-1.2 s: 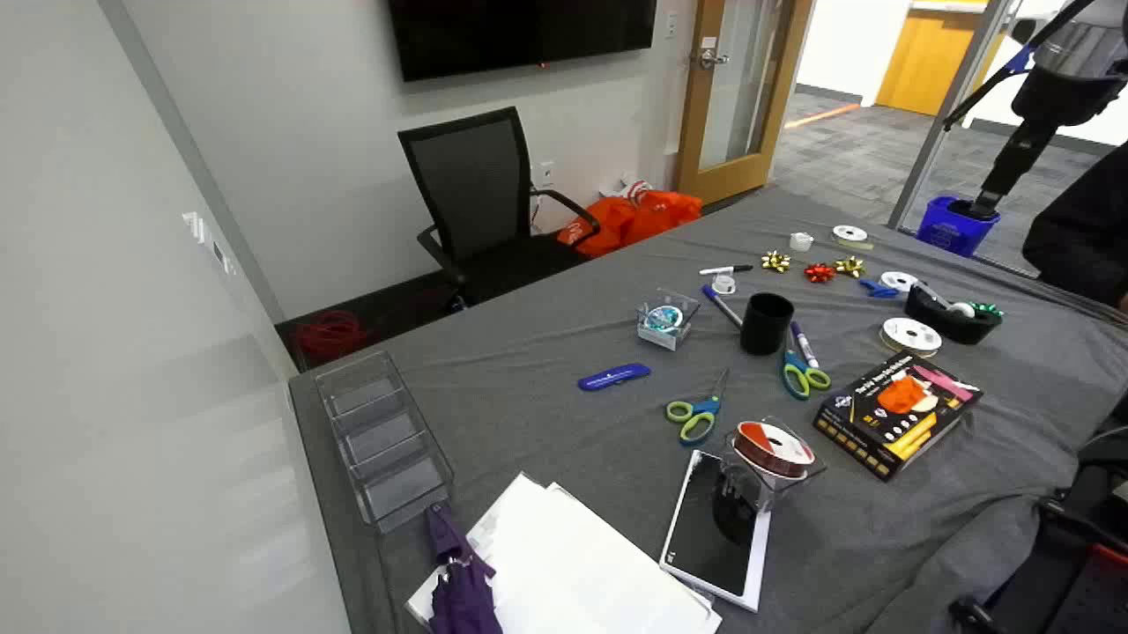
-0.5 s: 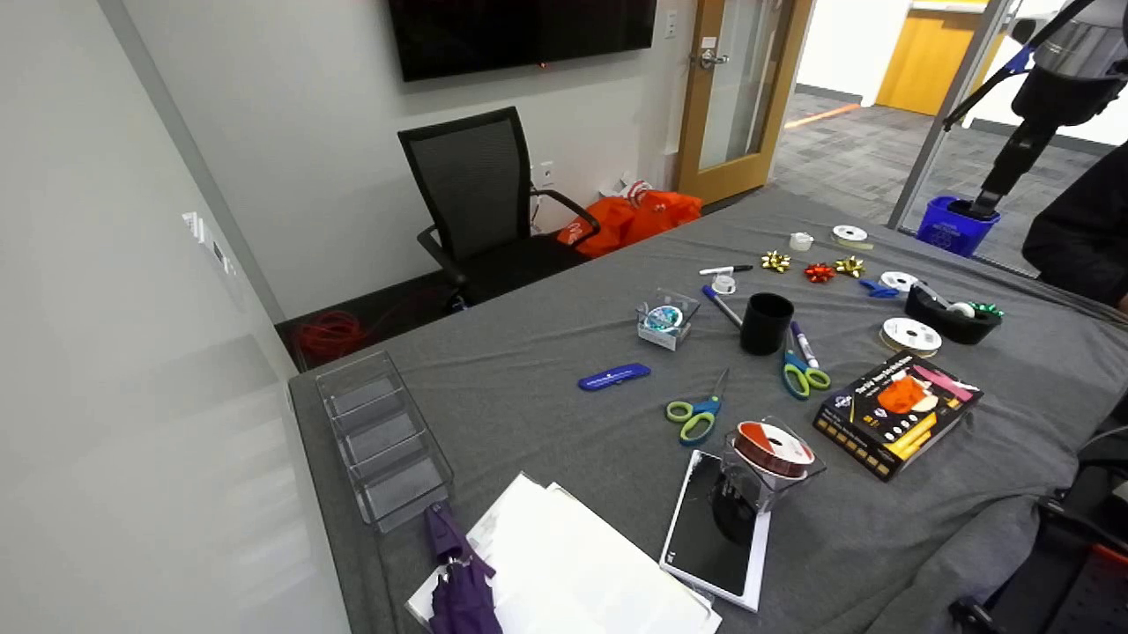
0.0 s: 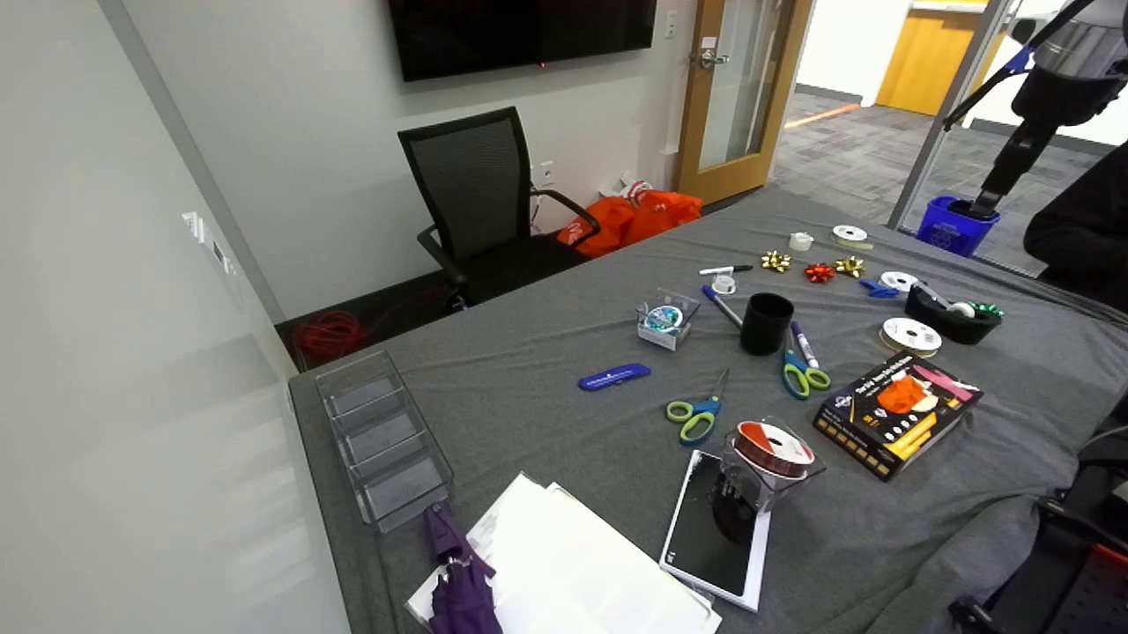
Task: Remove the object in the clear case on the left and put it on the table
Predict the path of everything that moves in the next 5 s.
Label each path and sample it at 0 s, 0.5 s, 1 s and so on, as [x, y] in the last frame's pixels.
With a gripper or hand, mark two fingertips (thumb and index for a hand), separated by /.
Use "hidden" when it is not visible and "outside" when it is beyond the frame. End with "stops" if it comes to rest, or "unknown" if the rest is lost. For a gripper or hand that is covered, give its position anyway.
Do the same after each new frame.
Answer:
human hand: outside outside outside outside outside outside outside [1113, 200]/[1124, 207] [1106, 212]/[1119, 221] [1099, 224]/[1115, 236] [1094, 233]/[1111, 247]
gripper: [1003, 175]/[982, 207] [1001, 176]/[980, 209] [959, 225]/[949, 255] [934, 265]/[930, 293] [919, 265]/[911, 295] [861, 322]/[848, 361] [840, 373]/[825, 413] [818, 391]/[802, 434] [816, 396]/[800, 441] [802, 416]/[789, 464] [787, 428]/[774, 478]

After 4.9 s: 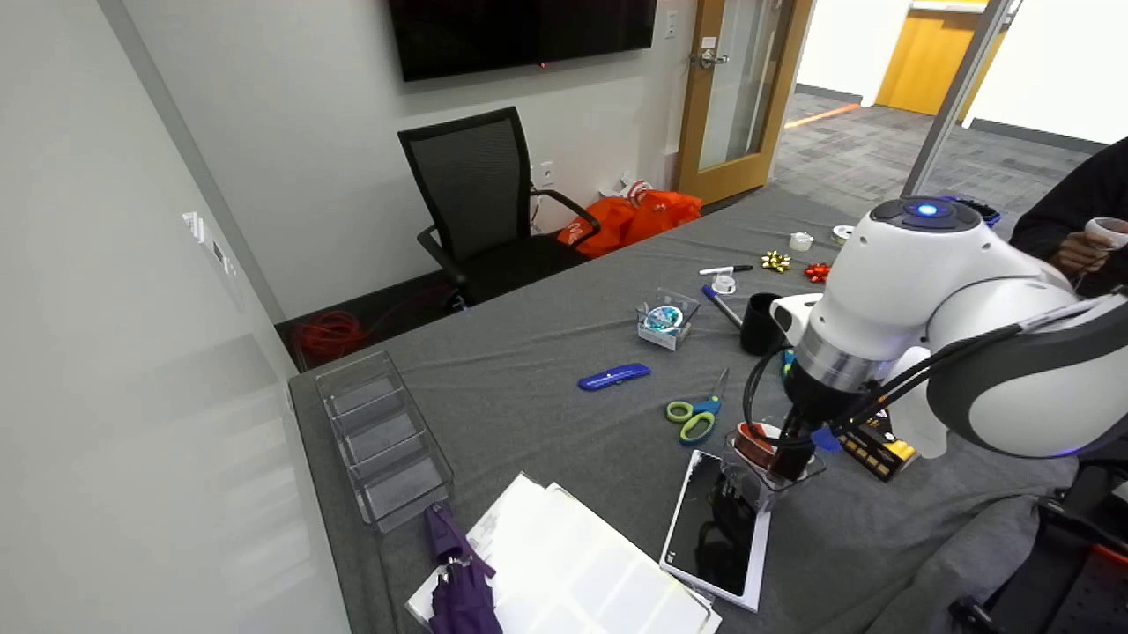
red ribbon spool: [774, 447] [770, 449] [767, 451] [763, 430] [759, 409] [756, 385] [750, 333] [762, 327] [780, 348] [778, 365] [774, 382]
human hand: [1093, 234]/[1110, 248] [1101, 224]/[1118, 237] [1109, 213]/[1126, 225] outside outside outside outside outside outside outside outside
gripper: [789, 425]/[775, 475] [777, 441]/[766, 484] [764, 446]/[757, 466] [767, 445]/[762, 461] [781, 426]/[777, 442] [769, 380]/[763, 393] [767, 325]/[756, 334] [777, 318]/[765, 327] [796, 346]/[785, 357] [796, 362]/[786, 374] [783, 373]/[771, 387]

